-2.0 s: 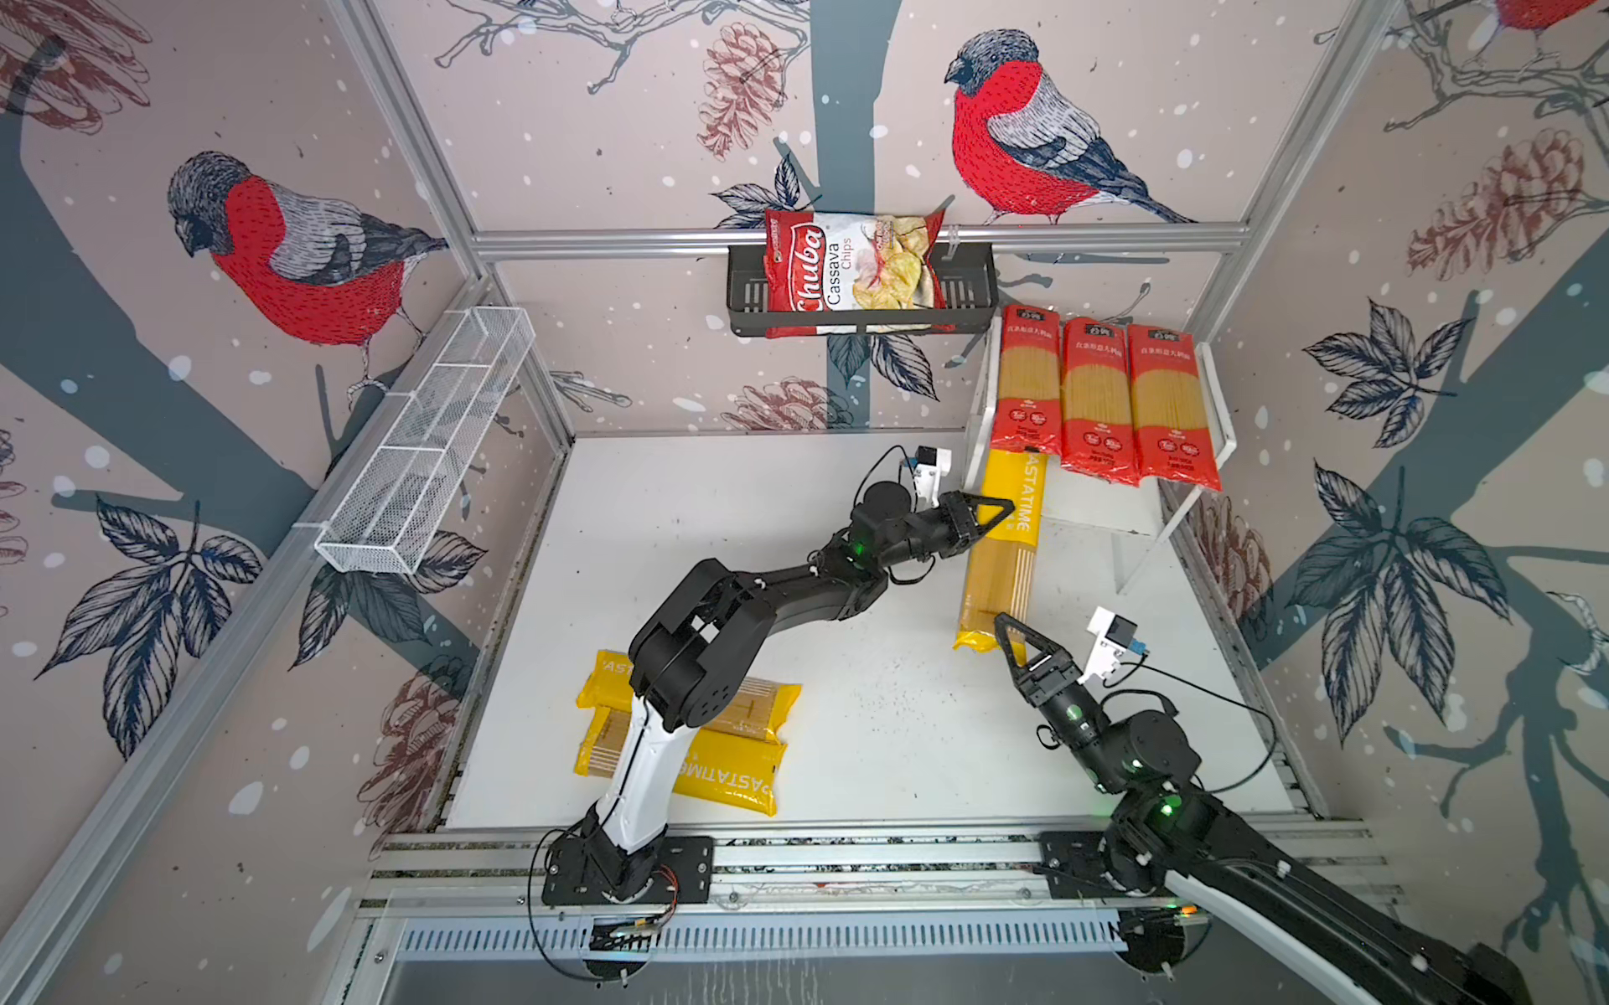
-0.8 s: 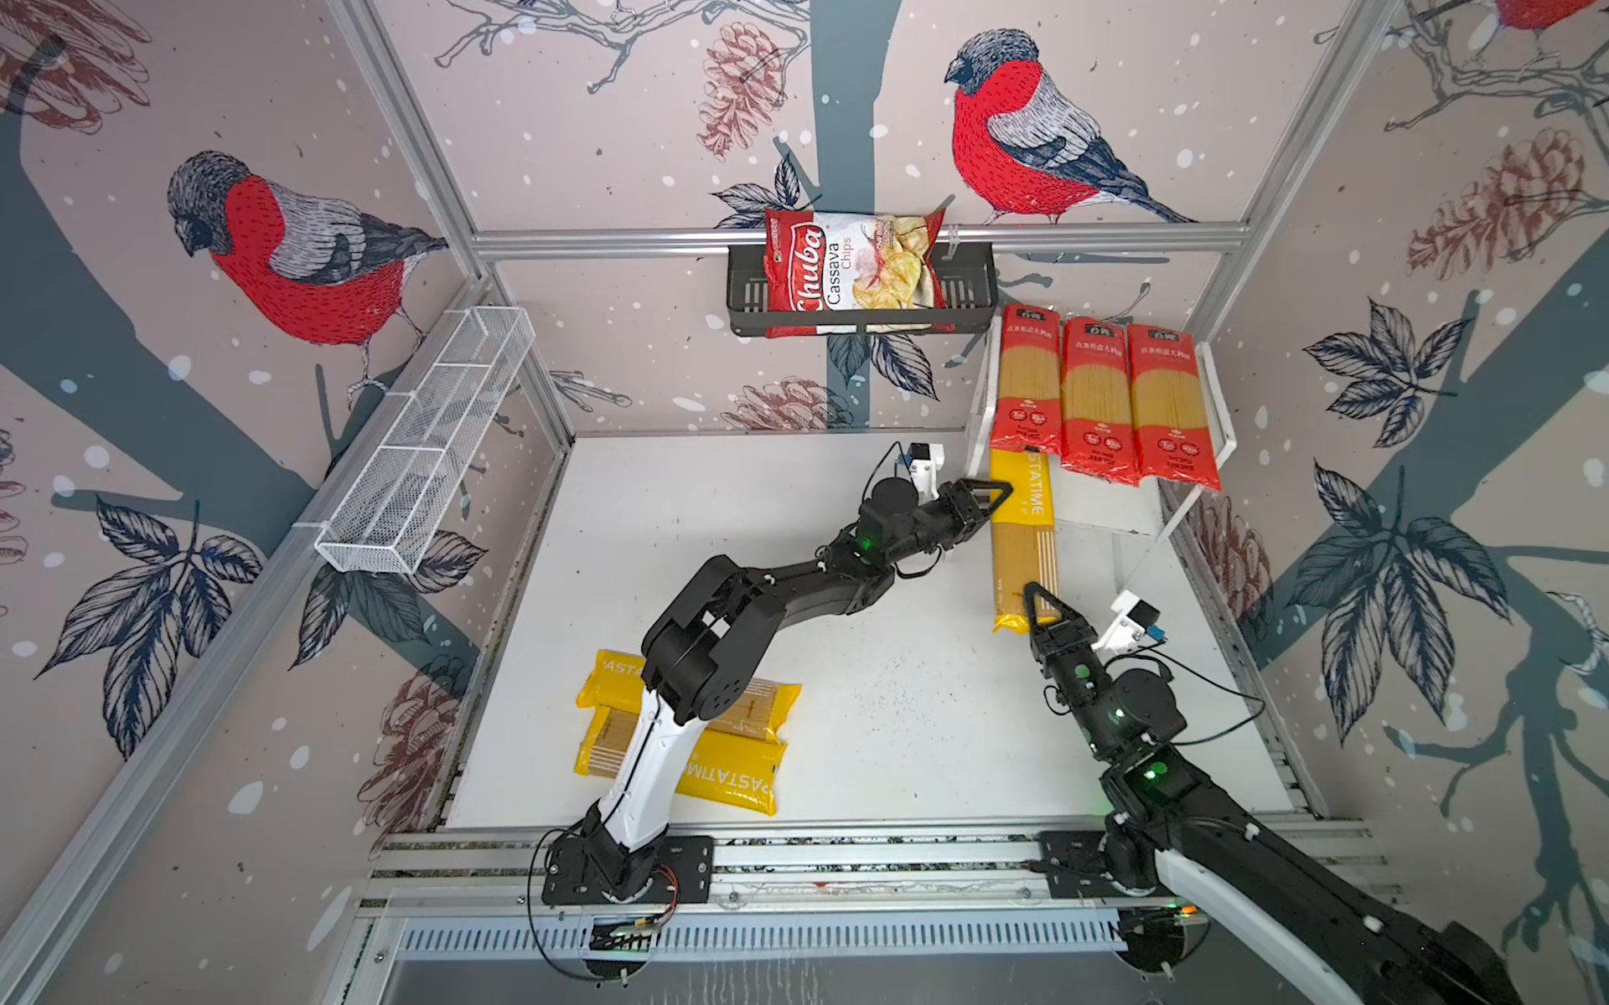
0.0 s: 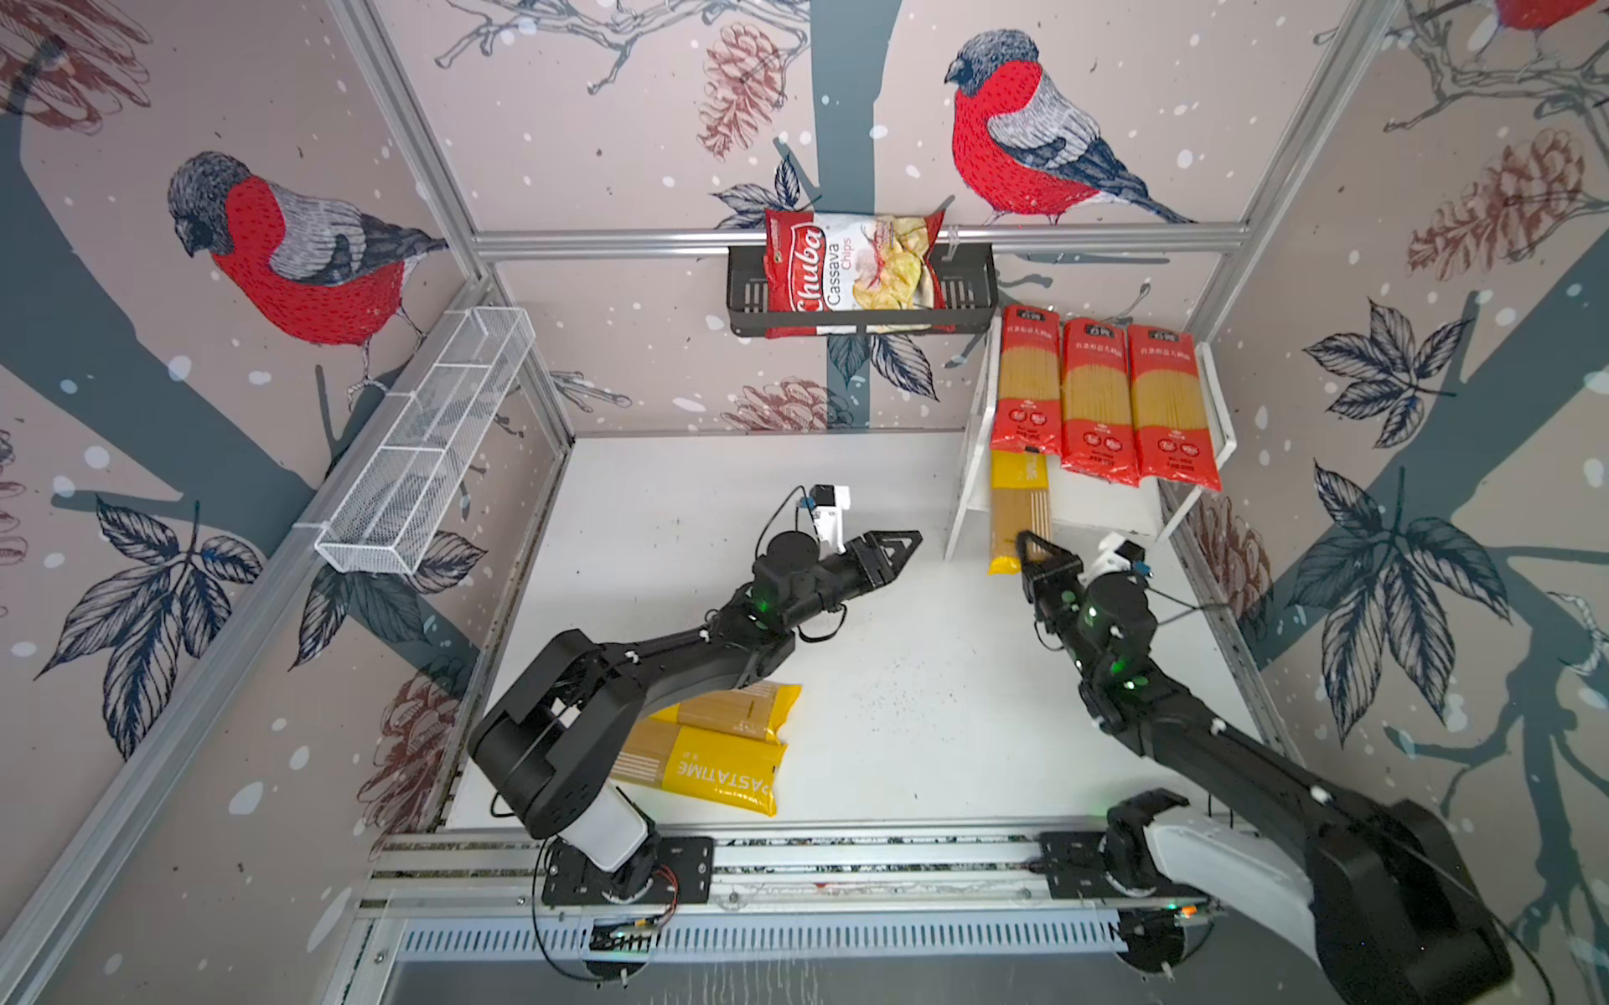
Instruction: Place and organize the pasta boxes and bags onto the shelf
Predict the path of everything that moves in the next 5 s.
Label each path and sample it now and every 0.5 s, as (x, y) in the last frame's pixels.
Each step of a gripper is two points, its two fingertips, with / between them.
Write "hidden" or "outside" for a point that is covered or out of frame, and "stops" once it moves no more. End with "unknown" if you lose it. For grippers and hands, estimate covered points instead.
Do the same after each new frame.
yellow spaghetti bag: (1018, 492) (1006, 480) (1001, 482) (1008, 464) stops
robot's left gripper: (904, 543)/(920, 536) (865, 565)/(883, 560) (854, 570)/(873, 566) (850, 573)/(869, 568) (847, 574)/(867, 570) (850, 578)/(870, 573) (850, 577)/(870, 573) (848, 576)/(869, 572) (840, 576)/(861, 572) (788, 610)/(813, 606) (727, 641)/(754, 632)
robot's right gripper: (1024, 532)/(1024, 539) (1010, 506)/(1013, 523) (1009, 531)/(1010, 539) (1023, 496)/(1025, 506) (1022, 517)/(1028, 543) (1008, 516)/(1012, 534) (1014, 514)/(1016, 522) (1005, 516)/(1006, 521) (1002, 509)/(1007, 526) (950, 589)/(960, 605) (835, 674)/(854, 683)

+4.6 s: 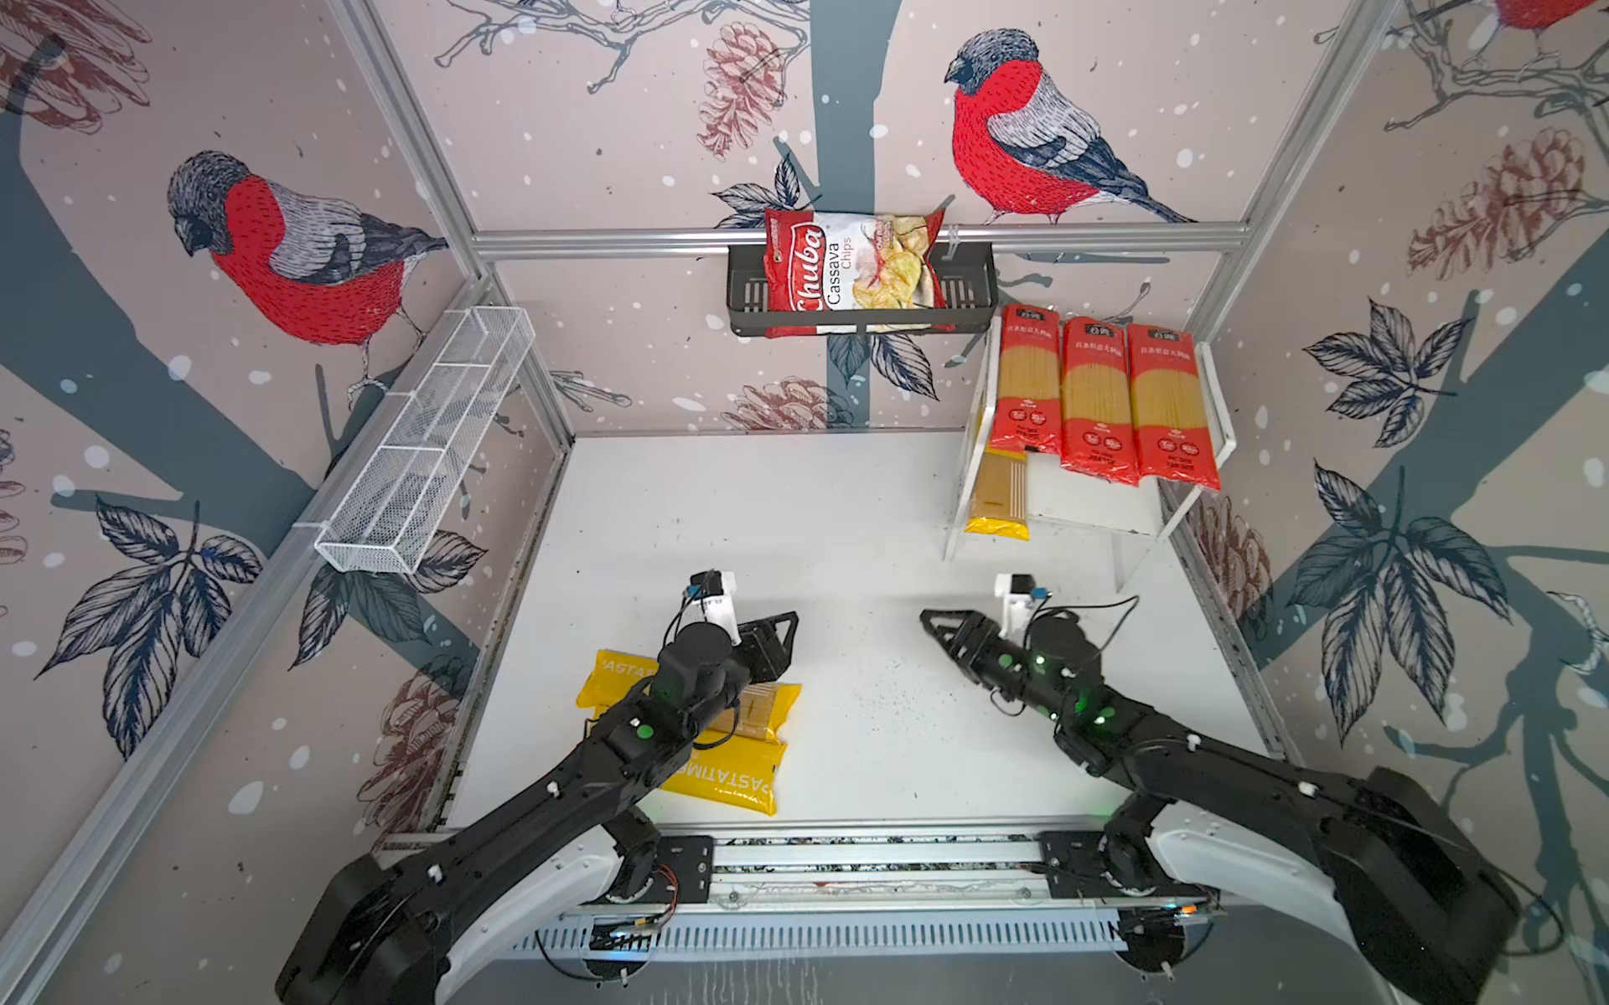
yellow spaghetti bag: (689, 696) (688, 696) (686, 696) (734, 668) (817, 643) (807, 643) (810, 643) (812, 643) (806, 648) (796, 656) (795, 656)
robot's left gripper: (769, 621)/(795, 616) (726, 642)/(753, 633) (726, 639)/(753, 630) (725, 638)/(752, 629) (757, 658)/(783, 650) (762, 665)/(788, 656) (763, 671)/(788, 661) (768, 679)/(798, 667) (766, 675)/(791, 663) (762, 671)/(789, 660) (778, 674)/(792, 668)
robot's right gripper: (925, 614)/(937, 628) (814, 688)/(832, 696) (770, 699)/(779, 703) (818, 659)/(819, 660) (884, 682)/(890, 687) (860, 663)/(871, 665) (826, 679)/(833, 679) (846, 634)/(865, 637) (831, 687)/(847, 689) (836, 673)/(855, 681) (803, 669)/(815, 675)

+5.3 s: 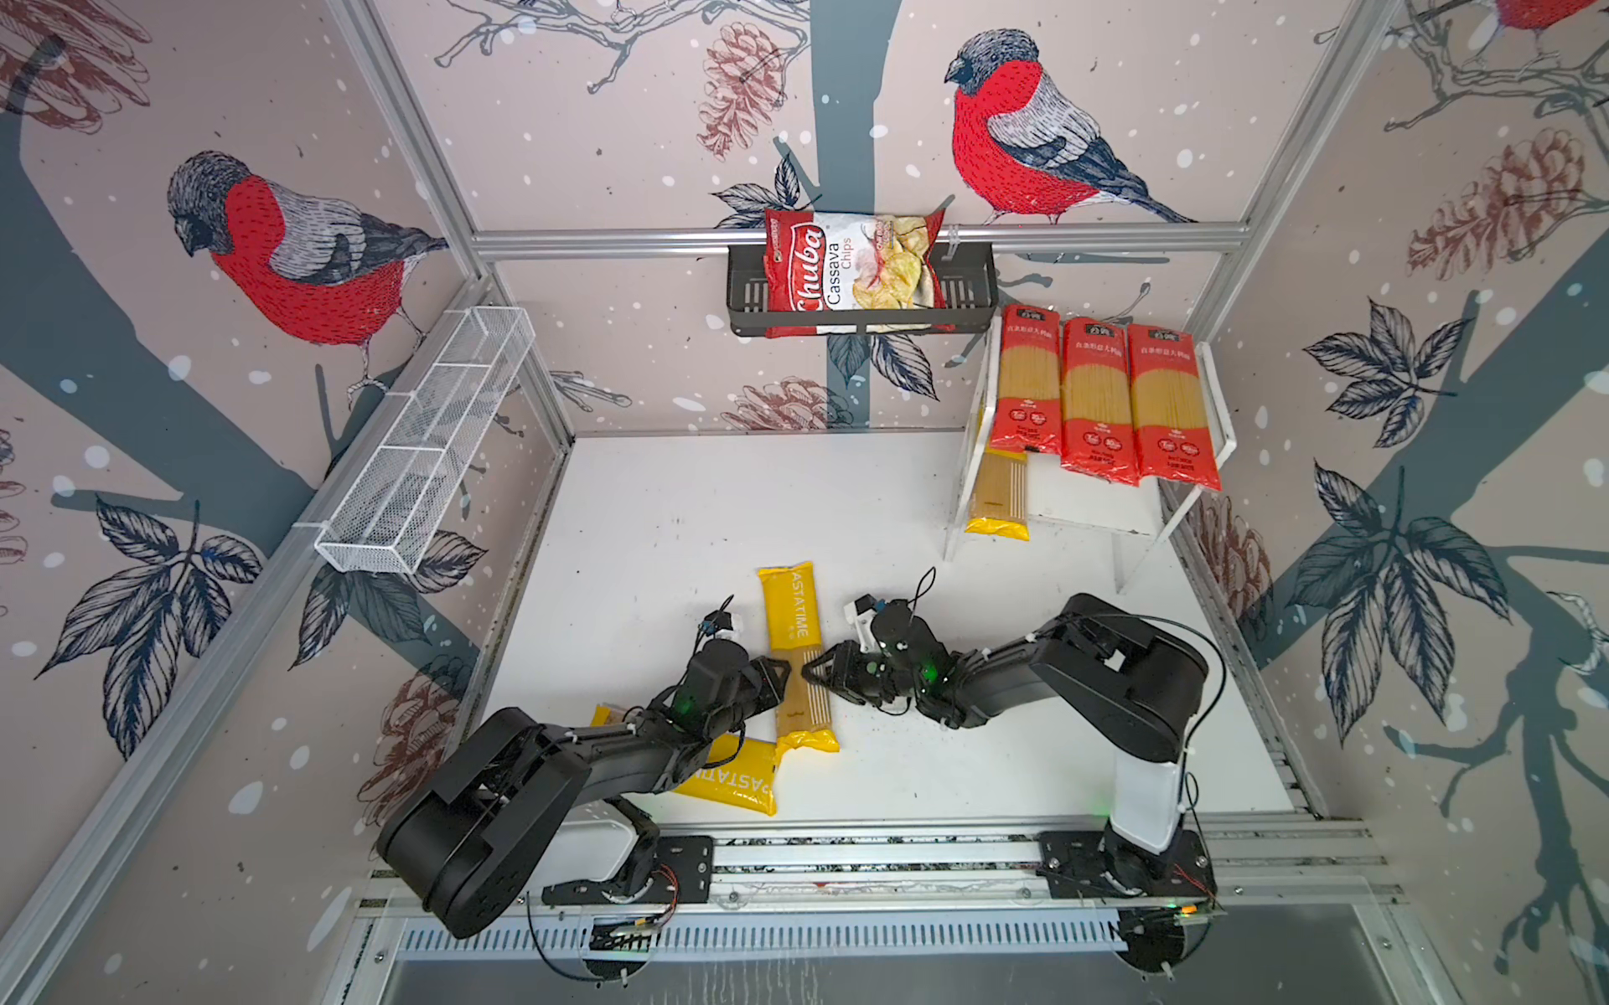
yellow spaghetti bag: (797, 656) (797, 658) (816, 651) (847, 609) (892, 591) (904, 590) (914, 588) (920, 588) (949, 595) (990, 588) (1003, 543)
robot's left gripper: (781, 673)/(789, 669) (781, 672)/(788, 669) (777, 659)/(792, 652) (790, 627)/(817, 618) (869, 574)/(886, 577) (900, 567)/(913, 571) (916, 559)/(920, 560) (925, 555)/(929, 555) (959, 571)/(964, 571) (996, 560)/(1002, 559) (1009, 522)/(1015, 519)
robot's right gripper: (801, 673)/(812, 679) (799, 674)/(805, 678) (815, 665)/(819, 667) (849, 628)/(852, 628) (896, 616)/(898, 615) (907, 621)/(908, 620) (921, 616)/(922, 615) (923, 618)/(931, 616) (946, 609)/(957, 610) (971, 608)/(984, 615) (984, 616)/(995, 625)

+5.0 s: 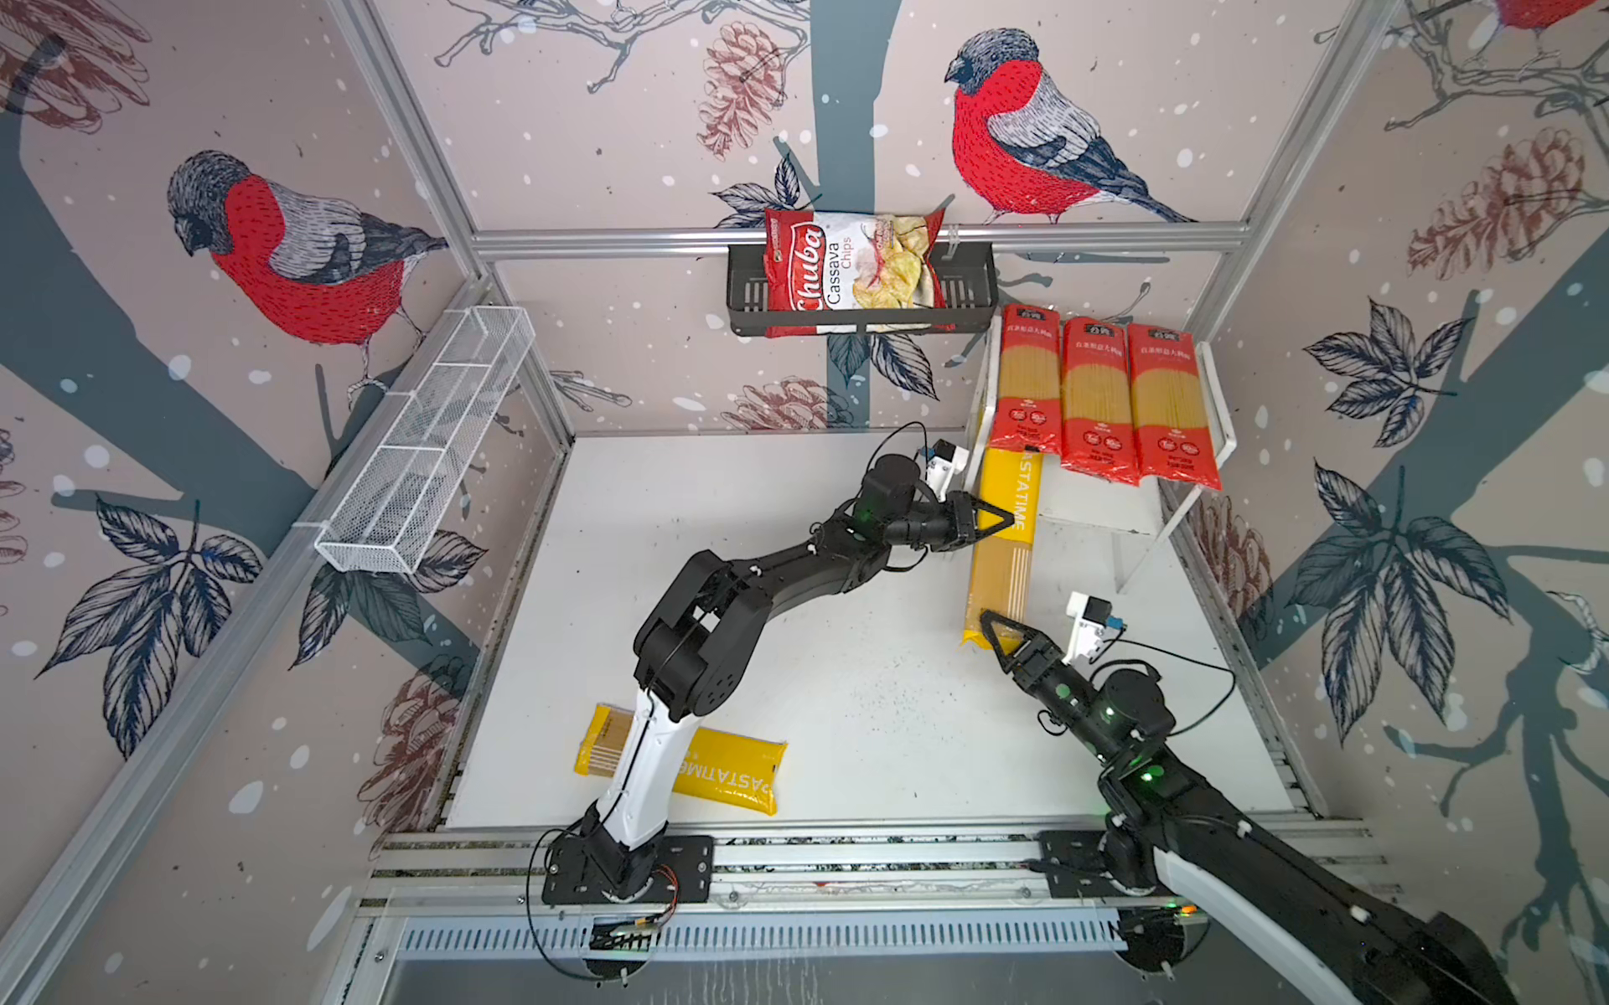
yellow spaghetti bag: (1003, 543) (1015, 536) (1029, 527) (1050, 512) (1061, 495) (1058, 481) stops
robot's left gripper: (1009, 522)/(1015, 519) (1019, 510)/(1024, 506) (1030, 501)/(1035, 497) (1009, 515)/(1021, 507) (968, 555)/(980, 549) (935, 587)/(948, 583) (941, 598)/(955, 594) (943, 598)/(957, 595) (943, 599)/(957, 596) (940, 596)/(955, 593) (927, 593)/(943, 592)
robot's right gripper: (984, 616)/(995, 625) (1001, 603)/(1006, 614) (1023, 593)/(1024, 597) (1069, 581)/(1069, 587) (1058, 548)/(1059, 556) (1053, 530)/(1059, 548) (1061, 557)/(1064, 567) (1065, 534)/(1066, 537) (1060, 530)/(1061, 533) (1061, 529)/(1068, 545) (1032, 563)/(1040, 578)

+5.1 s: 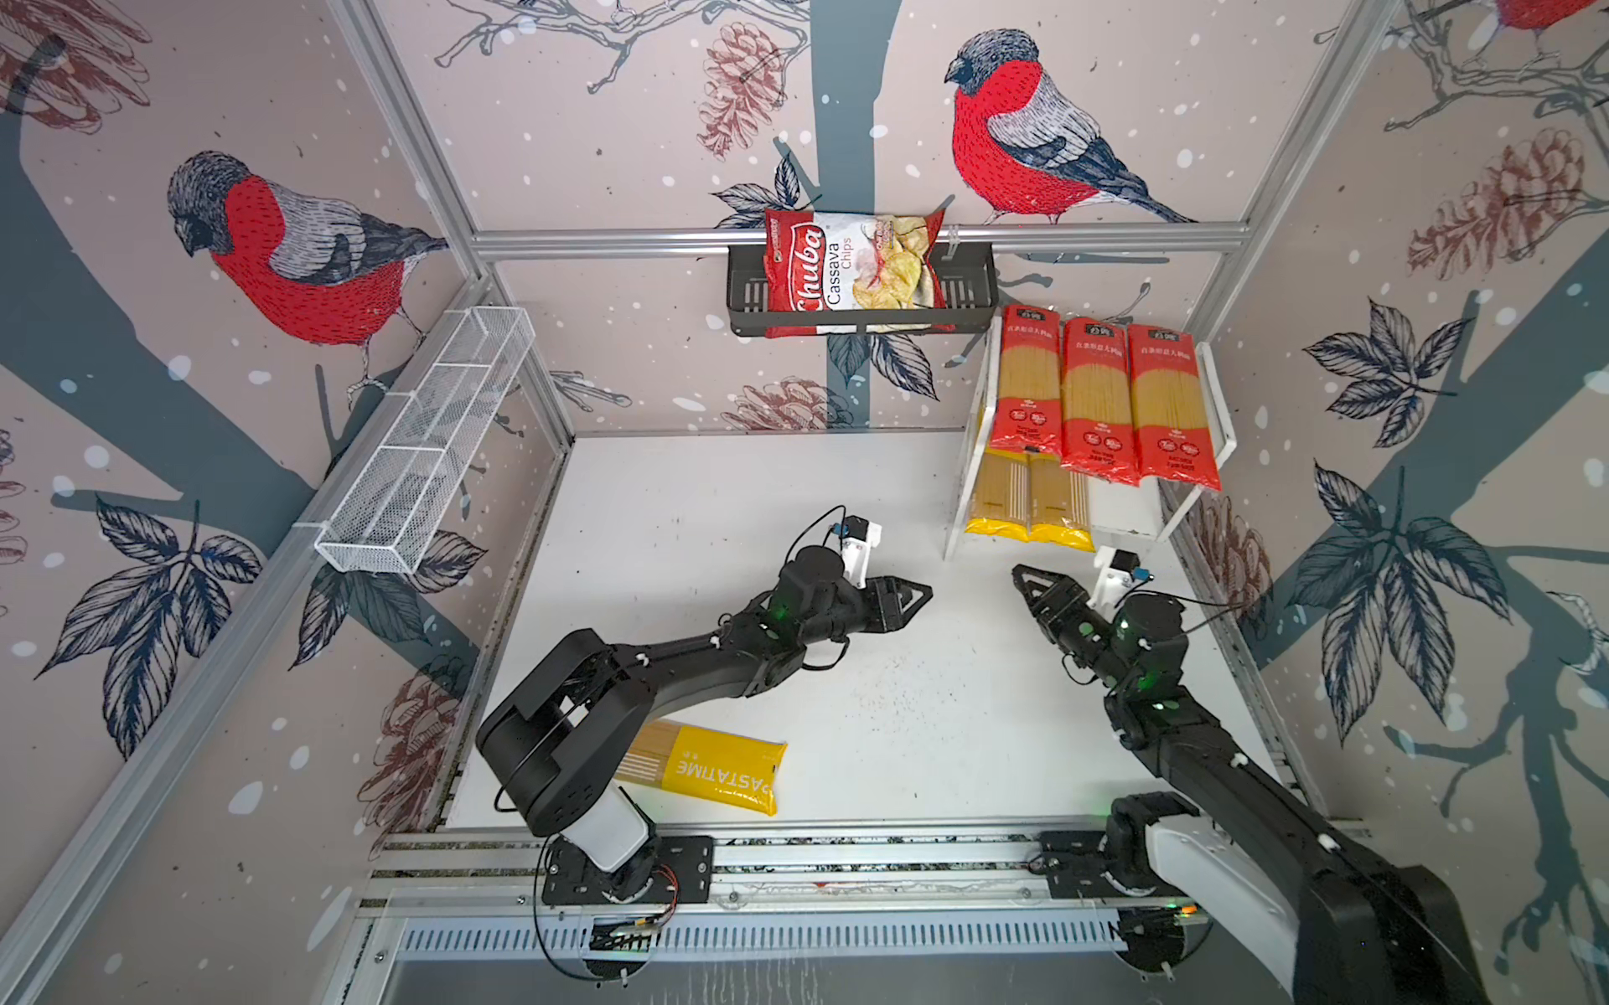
yellow spaghetti bag: (681, 759) (681, 759) (681, 759) (680, 760) (679, 761) (679, 761) (679, 761) (676, 761) (689, 759) (769, 709) (801, 702)
robot's left gripper: (913, 593)/(931, 592) (821, 612)/(843, 610) (732, 622)/(762, 614) (712, 628)/(742, 617) (714, 629)/(744, 619) (714, 629)/(744, 618) (719, 672)/(745, 659) (723, 691)/(748, 677) (729, 671)/(753, 657) (735, 662)/(760, 650) (762, 674)/(788, 665)
robot's right gripper: (1016, 569)/(1025, 583) (931, 625)/(945, 633) (818, 698)/(836, 696) (769, 740)/(784, 734) (758, 750)/(763, 747) (770, 741)/(776, 739) (777, 760)/(796, 751) (765, 761)/(775, 757) (779, 747)/(779, 747) (856, 686)/(857, 686) (893, 701)/(903, 702)

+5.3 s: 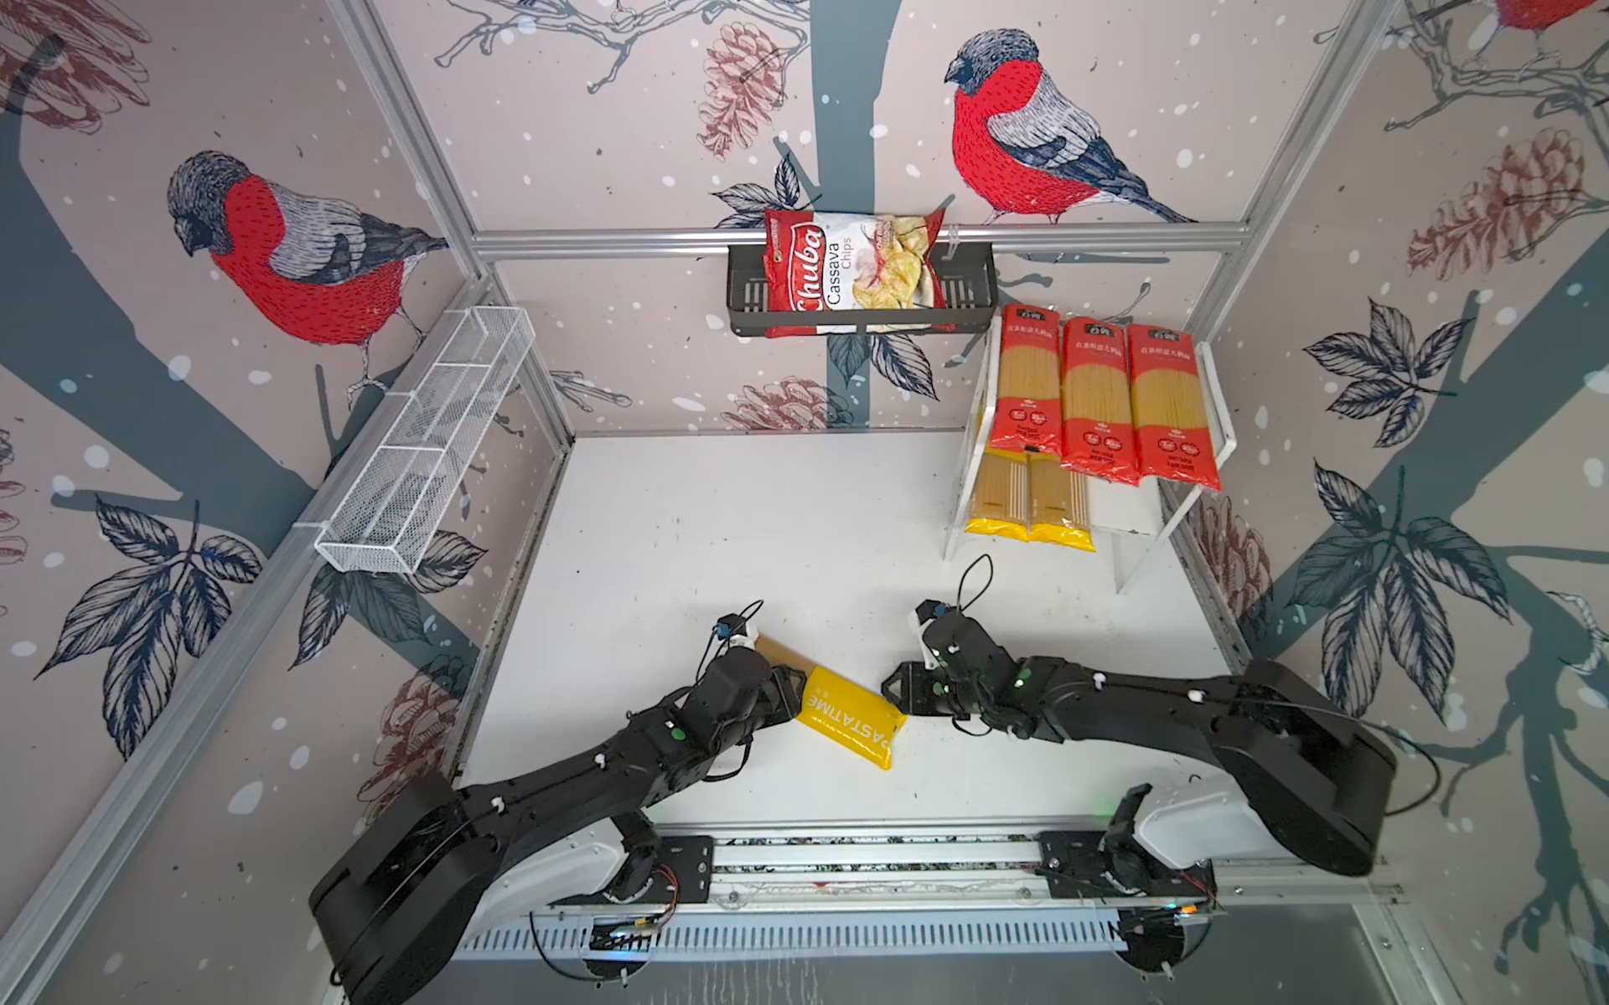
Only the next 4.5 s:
yellow spaghetti bag: (820, 698) (820, 695) (820, 693) (818, 693) (814, 693) (812, 692) (811, 688) (820, 675) (828, 661) (838, 633)
robot's left gripper: (777, 684)/(803, 676) (779, 661)/(805, 652) (770, 658)/(797, 651) (772, 697)/(800, 687) (779, 670)/(806, 661) (789, 692)/(810, 684) (792, 688)/(806, 684) (800, 688)/(807, 685) (788, 674)/(801, 669) (786, 630)/(814, 627)
robot's right gripper: (882, 689)/(900, 690) (855, 715)/(872, 714) (866, 701)/(886, 703) (838, 718)/(857, 719) (851, 707)/(872, 710) (822, 705)/(840, 708) (822, 709)/(829, 711) (820, 706)/(832, 710) (825, 698)/(829, 699) (844, 653)/(847, 652)

